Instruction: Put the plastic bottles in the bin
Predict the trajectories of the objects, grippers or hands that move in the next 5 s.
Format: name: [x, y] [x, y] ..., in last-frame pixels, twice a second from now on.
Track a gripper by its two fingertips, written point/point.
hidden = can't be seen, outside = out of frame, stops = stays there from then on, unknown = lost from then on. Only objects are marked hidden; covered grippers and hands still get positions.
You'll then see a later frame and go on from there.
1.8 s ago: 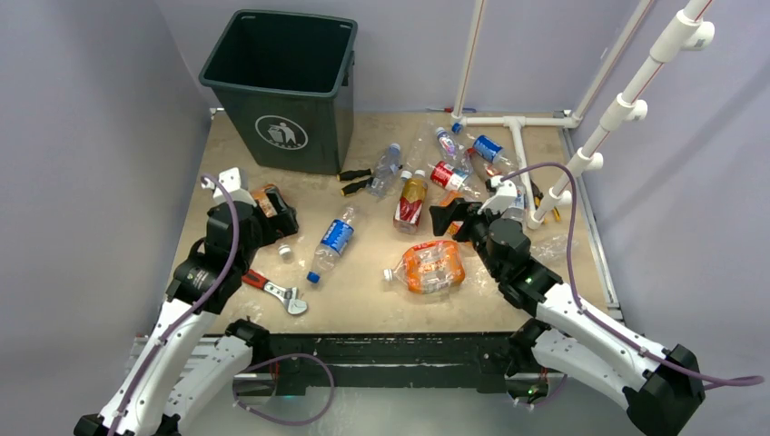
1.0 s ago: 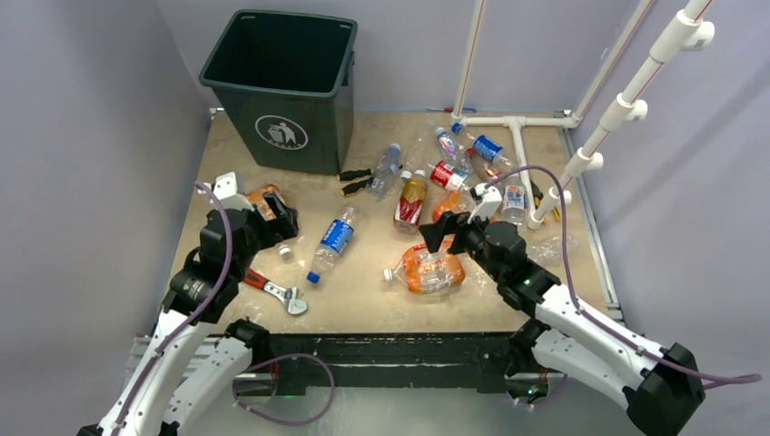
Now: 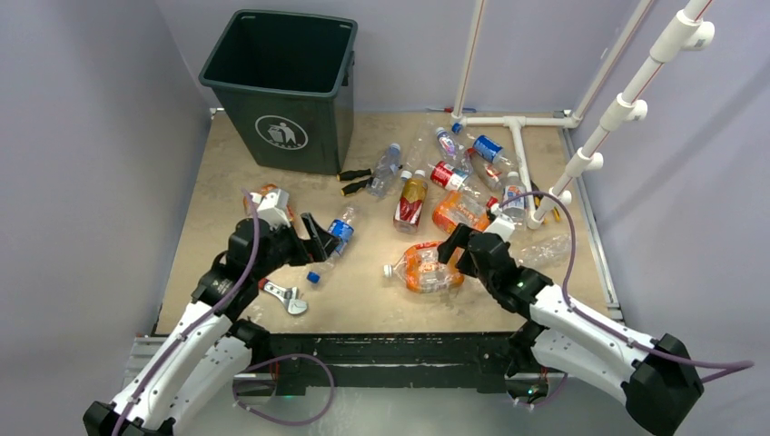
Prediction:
large orange-label plastic bottle: [428, 267] [427, 267] [420, 268] [415, 269] [414, 269] [413, 273] [411, 275] [408, 277] [407, 274] [402, 260] [395, 249]
robot's left gripper: [312, 242]/[341, 239] [361, 279]/[389, 283] [368, 275]/[396, 276] [363, 272]/[391, 270] [366, 280]/[386, 279] [376, 275]/[396, 274] [370, 260]/[390, 256] [364, 273]/[389, 267] [368, 270]/[392, 265] [363, 251]/[382, 249] [378, 252]/[388, 253]
robot's right gripper: [440, 246]/[470, 257] [435, 255]/[461, 266] [431, 260]/[451, 272] [436, 236]/[461, 247] [431, 236]/[449, 240] [429, 247]/[445, 251] [424, 261]/[445, 266] [423, 268]/[441, 273] [425, 270]/[439, 274] [421, 256]/[430, 261] [414, 247]/[422, 250]

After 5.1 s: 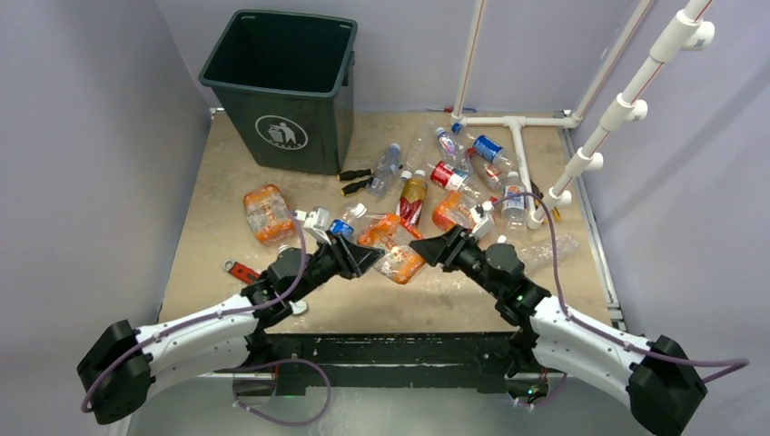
large orange-label plastic bottle: [392, 247] [395, 243] [395, 242] [394, 242] [393, 242] [392, 240] [389, 237] [387, 234] [348, 137] hidden [314, 53]
robot's left gripper: [376, 249]/[383, 250] [379, 234]/[385, 242] [380, 240]/[383, 252] [368, 217]/[382, 256] [370, 179]/[387, 221] [384, 184]/[395, 212] [393, 189]/[402, 216] [396, 194]/[401, 206] [321, 92]/[336, 95] [279, 1]/[297, 0] outside
robot's right gripper: [410, 243]/[420, 245] [403, 247]/[419, 225] [409, 257]/[412, 234] [407, 253]/[408, 236] [404, 251]/[406, 235] [405, 250]/[406, 234] [407, 255]/[408, 239] [406, 263]/[409, 228] [441, 241]/[455, 207] [427, 242]/[447, 226] [424, 244]/[445, 232]

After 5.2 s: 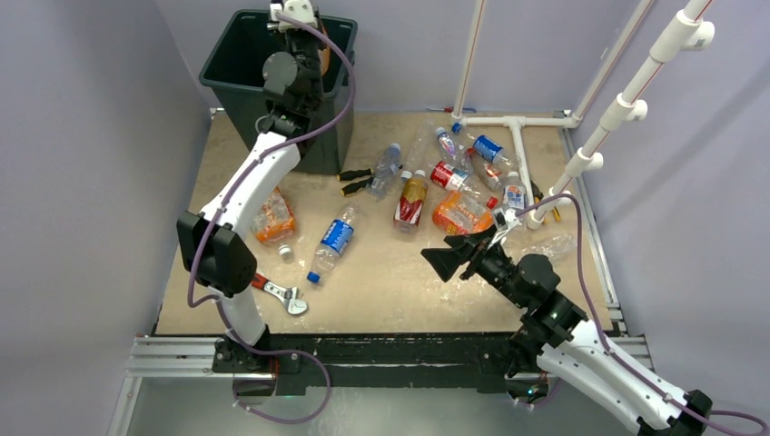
large orange-label plastic bottle: [464, 218] [464, 218] [464, 218] [464, 218] [464, 218] [464, 218] [464, 218] [464, 214] [464, 205] [442, 214] [379, 255]
robot's left gripper: outside [311, 24]/[325, 24] [296, 26]/[341, 24] [252, 70]/[294, 54] [327, 211]/[362, 211] [346, 249]/[378, 248] [346, 251]/[376, 248] [348, 251]/[376, 246] [348, 251]/[376, 246] [333, 224]/[366, 223] [343, 168]/[374, 204]
robot's right gripper: [423, 249]/[444, 238] [428, 250]/[449, 238] [437, 241]/[460, 230] [444, 215]/[472, 212] [441, 210]/[473, 216] [465, 215]/[491, 232] [480, 230]/[495, 256] [474, 225]/[484, 250] [477, 230]/[481, 239] [463, 220]/[470, 220] [398, 255]/[405, 248]

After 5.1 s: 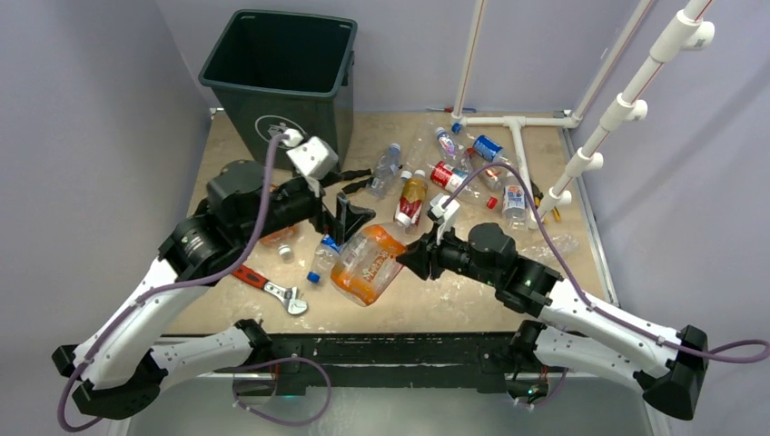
large orange-label plastic bottle: [369, 261] [367, 264] [368, 261] [372, 256] [372, 246] [378, 244] [385, 242] [390, 241] [392, 241] [392, 239] [383, 225]
robot's left gripper: [346, 176]/[375, 211] [355, 218]/[377, 247] [364, 244]/[376, 262] [374, 250]/[379, 258] [357, 223]/[364, 233] [357, 221]/[362, 234] [352, 218]/[360, 237] [325, 177]/[343, 211] [373, 171]/[387, 196] [389, 186]/[397, 204] [392, 188]/[396, 198]
robot's right gripper: [398, 255]/[405, 247] [393, 255]/[400, 245] [392, 261]/[398, 251] [392, 262]/[404, 243] [405, 259]/[424, 232] [382, 266]/[394, 236] [377, 262]/[381, 245] [399, 260]/[405, 238] [397, 258]/[405, 237] stops

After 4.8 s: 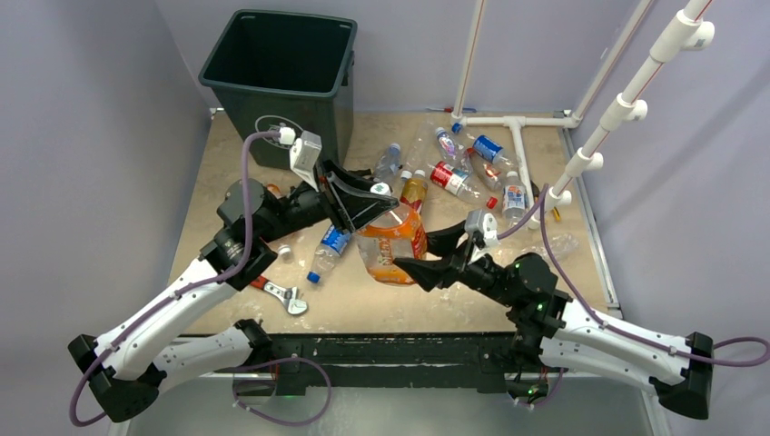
large orange-label plastic bottle: [391, 240] [360, 172] [325, 95] [304, 40] [322, 53] hidden hidden hidden hidden hidden hidden
robot's left gripper: [393, 190]/[397, 199] [372, 162]/[380, 169] [281, 38]/[299, 37] outside [300, 23]/[314, 19] [289, 39]/[331, 28] [246, 73]/[287, 57] [309, 223]/[344, 221] [307, 235]/[340, 234] stops
robot's right gripper: [394, 256]/[403, 236] [394, 262]/[411, 227] [421, 258]/[441, 236] [392, 269]/[413, 250] [404, 269]/[426, 250] [410, 262]/[436, 245] [415, 236]/[446, 234] [416, 224]/[448, 230] [398, 206]/[429, 214] [391, 208]/[422, 215] [400, 215]/[424, 218]

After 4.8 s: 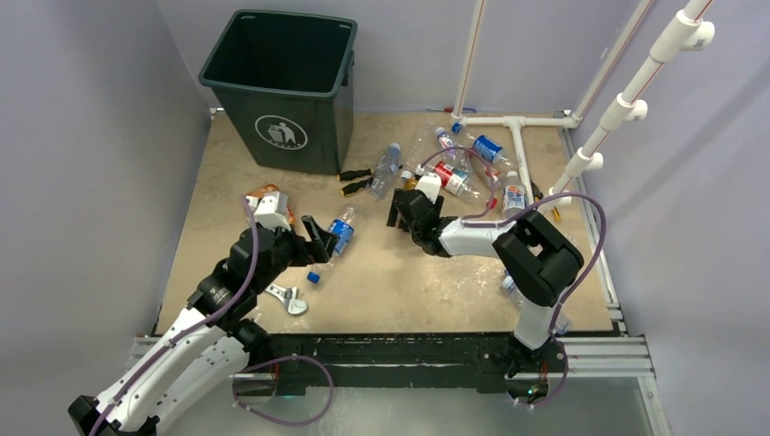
gold and red label bottle: [409, 199] [409, 206] [405, 238] [403, 251] [398, 258] [397, 260] [397, 261] [391, 261] [342, 168] [293, 83] [272, 33]
robot's left gripper: [305, 237]/[337, 235] [304, 236]/[336, 234] [323, 216]/[344, 224] [370, 208]/[382, 220] [373, 207]/[378, 223] [380, 215]/[382, 226] [385, 222]/[386, 227] [381, 223]/[382, 230] [343, 158]/[353, 167] [288, 54]/[307, 54] outside
robot's right gripper: [394, 212]/[421, 216] [400, 226]/[424, 224] [399, 270]/[412, 248] [399, 284]/[408, 261] [398, 287]/[405, 264] [396, 289]/[402, 266] [396, 291]/[401, 267] [391, 288]/[400, 261] [398, 278]/[409, 254] [397, 283]/[412, 263] [402, 290]/[416, 273]

